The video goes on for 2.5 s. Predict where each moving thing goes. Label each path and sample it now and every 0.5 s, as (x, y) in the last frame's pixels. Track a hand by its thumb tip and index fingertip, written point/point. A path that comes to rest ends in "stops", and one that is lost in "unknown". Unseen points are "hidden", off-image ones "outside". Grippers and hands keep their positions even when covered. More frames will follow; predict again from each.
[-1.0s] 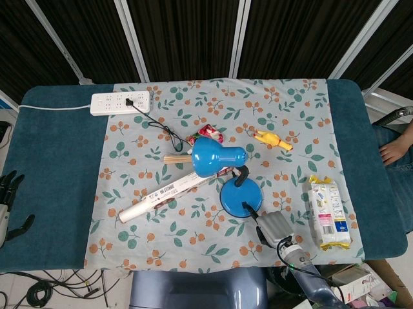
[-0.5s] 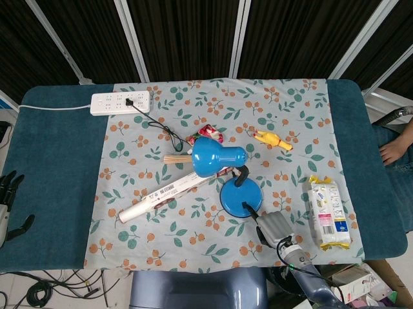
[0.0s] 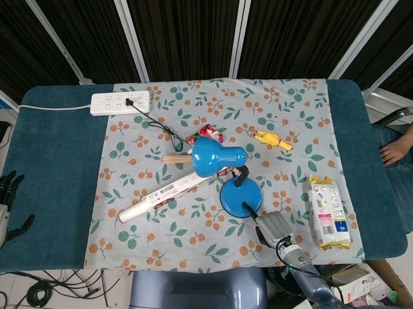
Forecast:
right robot hand: (257, 228)/(244, 204) (257, 228)/(244, 204) (257, 230)/(244, 205) (263, 225)/(250, 201) (292, 221)/(286, 187) (336, 225)/(339, 184)

